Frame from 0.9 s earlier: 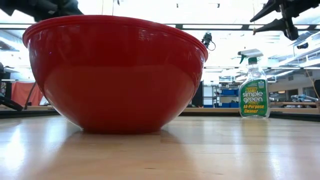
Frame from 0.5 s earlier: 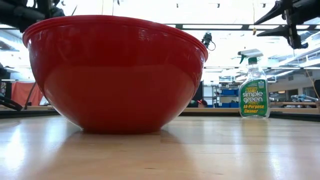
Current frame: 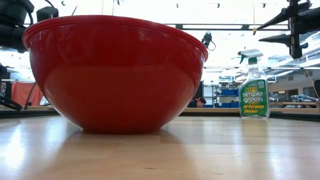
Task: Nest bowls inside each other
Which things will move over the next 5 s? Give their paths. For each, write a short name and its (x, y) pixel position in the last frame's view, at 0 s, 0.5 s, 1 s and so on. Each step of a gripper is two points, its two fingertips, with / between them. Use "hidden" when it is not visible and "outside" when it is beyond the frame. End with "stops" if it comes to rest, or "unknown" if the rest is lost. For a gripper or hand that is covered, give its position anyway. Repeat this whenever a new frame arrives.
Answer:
left gripper: (83, 41)/(81, 52) (87, 46)/(85, 57) (90, 50)/(89, 61) (90, 54)/(89, 61) (90, 58)/(88, 61) stops
right gripper: (257, 29)/(258, 40) (249, 42)/(249, 54) (243, 52)/(243, 63) (243, 56)/(243, 63) (243, 60)/(242, 63) stops

